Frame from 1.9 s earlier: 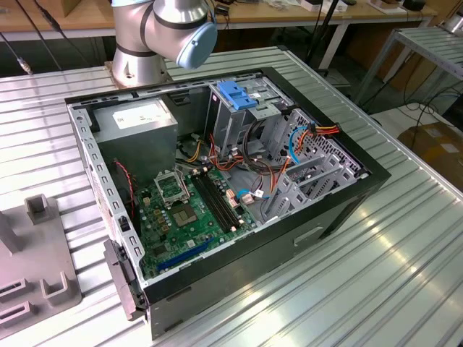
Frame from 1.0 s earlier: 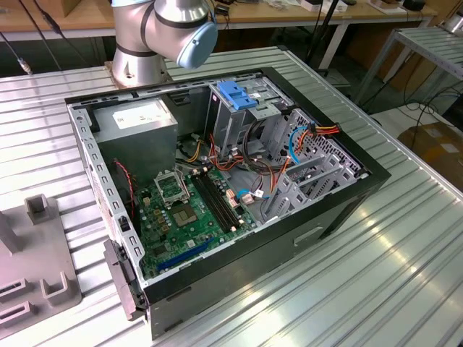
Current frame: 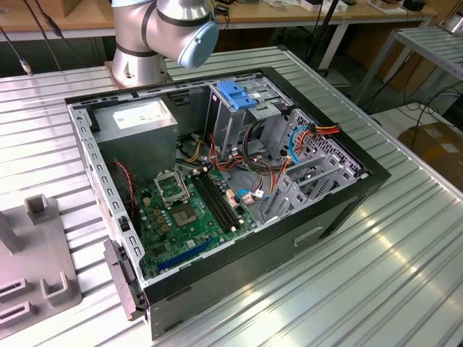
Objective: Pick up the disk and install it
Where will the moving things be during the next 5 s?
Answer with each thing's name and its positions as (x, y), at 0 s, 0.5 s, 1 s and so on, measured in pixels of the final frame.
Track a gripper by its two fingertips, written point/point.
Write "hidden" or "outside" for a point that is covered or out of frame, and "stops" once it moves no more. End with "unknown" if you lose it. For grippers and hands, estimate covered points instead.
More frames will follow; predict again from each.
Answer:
hard disk in blue caddy: hidden hidden hidden (2, 112) (4, 102) (6, 90) (9, 78) (13, 69) (17, 65) (24, 62) (31, 60)

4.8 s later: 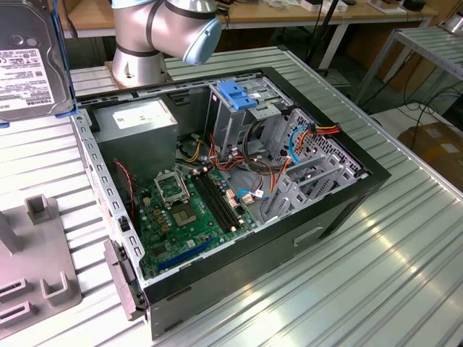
hard disk in blue caddy: (28, 61) (35, 59) (43, 57) (52, 56) (68, 54) (84, 53) (99, 52) (112, 51) (127, 50) (142, 49) (153, 48)
gripper: outside outside outside (16, 27)/(20, 41) (37, 26)/(42, 39) (54, 25)/(59, 37) (69, 23)/(75, 36) (88, 22)/(95, 34) (106, 21)/(113, 33) (118, 21)/(125, 32) (125, 21)/(132, 33)

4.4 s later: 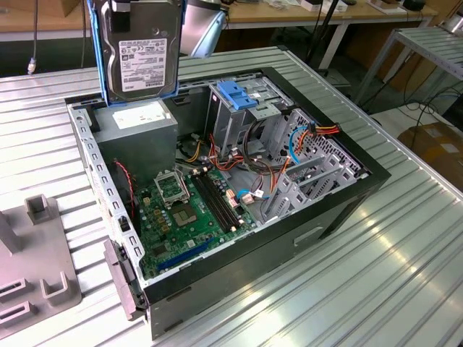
hard disk in blue caddy: (140, 49) (151, 48) (162, 47) (173, 46) (183, 47) (193, 47) (199, 49) (204, 52) (206, 54) stops
gripper: (117, 21)/(124, 32) (124, 21)/(131, 33) (134, 21)/(142, 32) (152, 20)/(160, 31) (169, 19)/(178, 30) (175, 21)/(183, 31) (180, 24)/(189, 35) (186, 29)/(195, 39) stops

